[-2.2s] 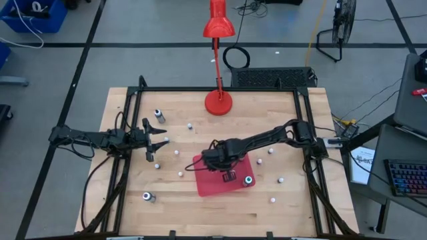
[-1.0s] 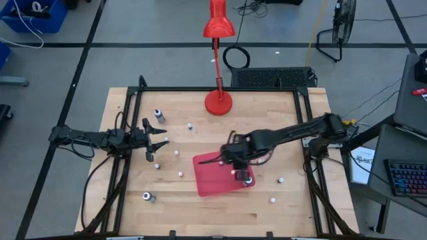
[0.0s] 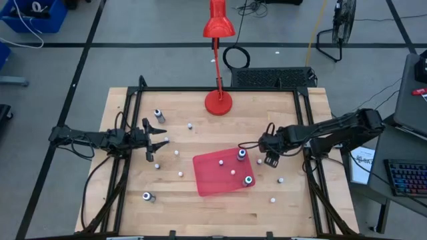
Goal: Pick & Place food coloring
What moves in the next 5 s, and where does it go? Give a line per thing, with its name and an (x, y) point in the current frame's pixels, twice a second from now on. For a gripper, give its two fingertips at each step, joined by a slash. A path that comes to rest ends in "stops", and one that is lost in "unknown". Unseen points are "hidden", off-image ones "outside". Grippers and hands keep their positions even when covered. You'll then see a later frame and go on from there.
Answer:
robot's right gripper: (268, 152)/(271, 145) (266, 154)/(269, 146) (266, 153)/(268, 146) (266, 152)/(267, 150) (252, 154)/(253, 152) (237, 168)/(236, 165) (228, 165)/(228, 163) (228, 168)/(227, 166) (228, 169)/(227, 166) stops

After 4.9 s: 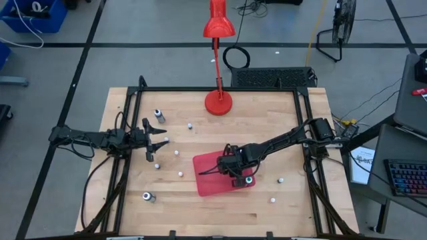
small white-capped bottle: (259, 161) (259, 161) hidden hidden hidden hidden hidden hidden hidden (239, 159) hidden
robot's right gripper: (228, 171)/(227, 167) (227, 172)/(226, 165) (235, 182)/(235, 175) (268, 172)/(270, 165) (263, 166)/(264, 158) (254, 164)/(255, 157) (255, 165)/(256, 158) (255, 163)/(255, 160) (251, 158)/(252, 155) (227, 162)/(226, 159) (208, 165)/(207, 162)

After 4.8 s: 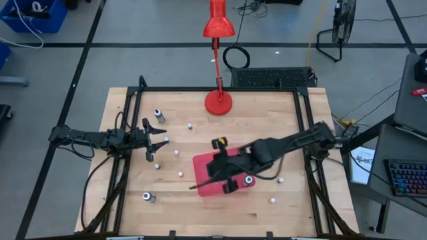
small white-capped bottle: (280, 181) (280, 181) (280, 181) (280, 181) (280, 181) (280, 181) hidden hidden hidden (245, 154) (221, 147)
robot's right gripper: (211, 166)/(211, 163) (210, 163)/(210, 160) (210, 166)/(210, 163) (209, 168)/(208, 160) (220, 168)/(220, 159) (271, 176)/(276, 168) (277, 180)/(282, 173) (277, 183)/(282, 178) (273, 179)/(274, 177) (248, 159)/(248, 156) (218, 142)/(218, 139)

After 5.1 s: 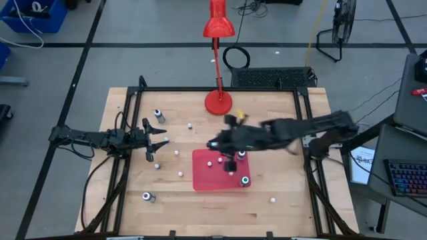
small white-capped bottle: (213, 144) hidden hidden hidden hidden (219, 171) stops
small white-capped bottle: (272, 200) (272, 200) (272, 200) (272, 200) (272, 200) (272, 200) hidden hidden hidden (250, 195) (219, 165)
robot's right gripper: (211, 144)/(211, 141) (215, 163)/(215, 161) (220, 170)/(220, 168) (219, 171)/(218, 165) (221, 168)/(221, 162) (253, 197)/(253, 190) (276, 201)/(276, 195) (270, 206)/(271, 200) (267, 202)/(267, 200) (249, 199)/(248, 196) (218, 165)/(218, 162)

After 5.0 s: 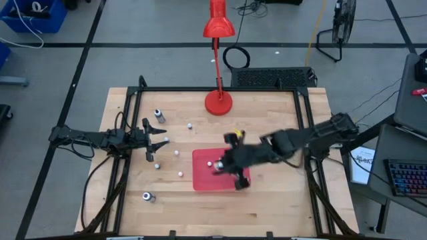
robot's right gripper: (218, 165)/(218, 162) (226, 151)/(226, 149) (229, 155)/(229, 153) (229, 158)/(228, 153) (224, 160)/(223, 154) (231, 147)/(231, 140) (260, 132)/(259, 126) (272, 135)/(271, 128) (279, 134)/(279, 128) (271, 141)/(270, 135) (268, 145)/(268, 139)

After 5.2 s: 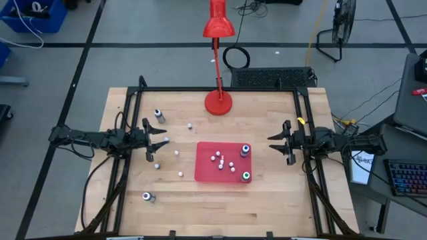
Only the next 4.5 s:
robot's left gripper: (168, 131)/(169, 141) (168, 132)/(168, 141) (162, 119)/(166, 127) (148, 105)/(156, 111) (151, 102)/(158, 108) (156, 109)/(163, 115) (155, 115)/(162, 121) (158, 113)/(164, 120) (155, 110)/(161, 117) (161, 116)/(164, 120)

